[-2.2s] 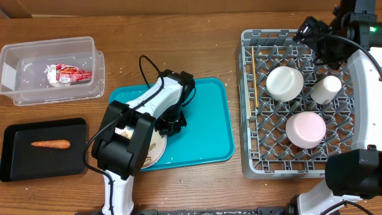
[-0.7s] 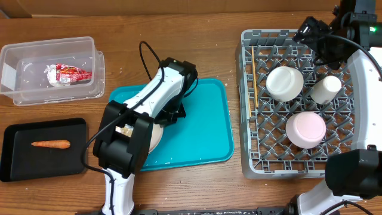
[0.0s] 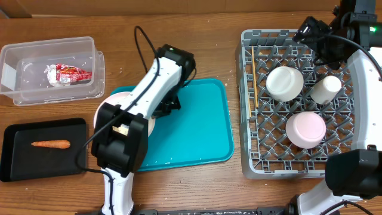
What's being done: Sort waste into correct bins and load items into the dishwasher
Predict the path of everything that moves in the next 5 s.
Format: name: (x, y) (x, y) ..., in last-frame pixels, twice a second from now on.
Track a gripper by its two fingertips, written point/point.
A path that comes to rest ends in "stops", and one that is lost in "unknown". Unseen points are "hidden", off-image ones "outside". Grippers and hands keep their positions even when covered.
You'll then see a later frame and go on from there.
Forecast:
pale pink plate: (124, 121) (94, 121) (69, 122) (56, 123) (50, 124) (46, 124) (42, 124) (43, 124) (44, 124) (47, 124) (47, 126)
rice and peanut scraps: (124, 125) (94, 127) (70, 129) (59, 132) (54, 133) (51, 134) (48, 134) (50, 137) (51, 139) (54, 140) (55, 143)
robot's left gripper: (151, 117)/(152, 117) (120, 109)/(120, 108) (93, 102)/(93, 102) (74, 99)/(74, 99) (65, 97)/(65, 97) (54, 97)/(54, 96) (57, 98)/(57, 98) (57, 99)/(57, 99) (56, 99)/(56, 99) (60, 99)/(60, 99) (58, 103)/(58, 103)

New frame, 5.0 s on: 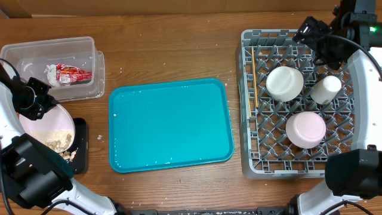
rice and peanut scraps: (55, 143) (57, 144) (57, 147) (57, 149) (56, 151) stops
robot's left gripper: (58, 103)/(58, 103) (57, 100)/(57, 100) (52, 101)/(52, 101) (49, 101)/(49, 101) (40, 104)/(40, 104) (34, 104)/(34, 104) (34, 99)/(34, 99) (36, 99)/(36, 99) (35, 100)/(35, 100) (35, 101)/(35, 101) (39, 103)/(39, 103)

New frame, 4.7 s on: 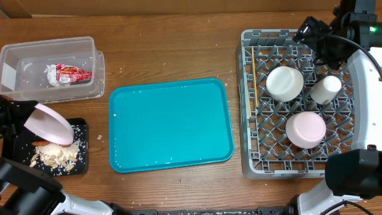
pale pink plate: (48, 124) (53, 125) (71, 110) (91, 93) (123, 71) (162, 77) (179, 112) (183, 120) stops
robot's left gripper: (36, 102)/(36, 102) (42, 104)/(42, 104) (53, 96)/(53, 96) (121, 75)/(121, 75) (155, 69)/(155, 69) (192, 84)/(192, 84) (202, 115)/(204, 115) (185, 112)/(201, 114) (109, 86)/(138, 70) (96, 92)/(122, 71) (96, 94)/(122, 73)
robot's right gripper: (295, 36)/(321, 55) (295, 36)/(321, 55) (295, 36)/(321, 55) (295, 36)/(321, 55) (295, 36)/(321, 55) (295, 36)/(321, 55) (295, 36)/(321, 55) (295, 36)/(321, 55) (291, 32)/(315, 51) (240, 43)/(265, 55) (199, 67)/(229, 69)

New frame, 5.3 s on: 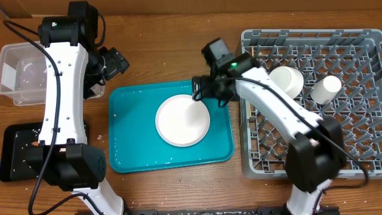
pale pink plate: (183, 120) (183, 120) (182, 120) (181, 122) (180, 124) (235, 91) (290, 57) (338, 31) (359, 29) (375, 39) (377, 53)
robot's right gripper: (195, 94)/(223, 95) (198, 116)/(219, 116) (197, 123)/(212, 122) (199, 122)/(212, 121) (207, 124)/(207, 124) (239, 88)/(239, 88) (323, 52)/(323, 52) (366, 45)/(366, 45) (380, 33)/(380, 33) outside outside

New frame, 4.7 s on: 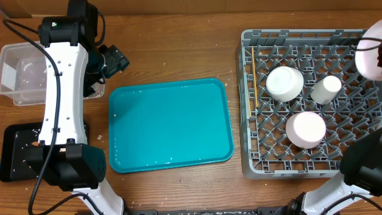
pale pink plate: (378, 50) (376, 55) (360, 60) (359, 69) stops
robot's right gripper: outside outside outside (349, 61)/outside (336, 57)/(372, 76) (292, 90)/(325, 102) (280, 93)/(310, 105) (273, 91)/(303, 102) (267, 100)/(295, 105) (265, 108)/(295, 104) (265, 117)/(293, 109)

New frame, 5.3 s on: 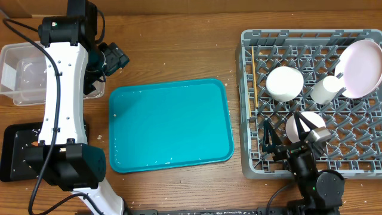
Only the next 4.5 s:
robot's left gripper: (97, 88)/(122, 67) (97, 88)/(122, 67) (97, 88)/(122, 67) (97, 88)/(122, 67) (96, 88)/(122, 68) (111, 70)/(142, 60) (118, 92)/(149, 93) (118, 112)/(149, 114) (116, 122)/(146, 124) (110, 132)/(140, 132)
robot's right gripper: (266, 120)/(295, 112) (277, 118)/(306, 114) (284, 119)/(312, 120) stops

